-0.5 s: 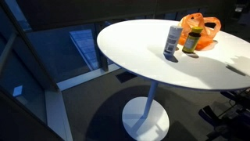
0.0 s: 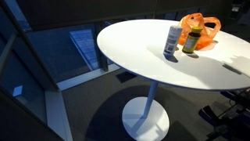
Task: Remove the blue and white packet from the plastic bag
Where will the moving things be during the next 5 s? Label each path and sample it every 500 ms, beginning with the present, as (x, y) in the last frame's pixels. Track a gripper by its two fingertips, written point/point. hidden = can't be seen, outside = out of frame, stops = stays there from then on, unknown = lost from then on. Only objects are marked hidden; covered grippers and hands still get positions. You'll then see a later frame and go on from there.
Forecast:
blue and white packet: hidden hidden hidden hidden hidden hidden hidden hidden hidden (196, 22) (199, 7)
gripper: (242, 15)/(232, 20) (231, 13)/(215, 16) (225, 18)/(206, 20) (216, 23)/(198, 25) (206, 27)/(189, 27) (200, 29)/(184, 29) (199, 31)/(183, 31) (201, 33)/(185, 33) (197, 34)/(186, 34) (200, 20)/(188, 20) (203, 6)/(191, 6)

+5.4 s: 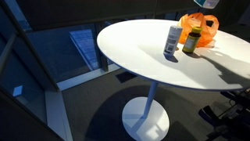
blue and white packet: (206, 2) (214, 0) (212, 1) (204, 6) (198, 15) (198, 28) (197, 44) (191, 56) (186, 66) stops
gripper: outside outside outside (205, 5)/(194, 3) (196, 16)/(190, 13) (194, 28)/(192, 25) (192, 44)/(191, 44) (189, 53)/(186, 55) (188, 52)/(184, 54) (193, 43)/(187, 44) (211, 32)/(203, 32)

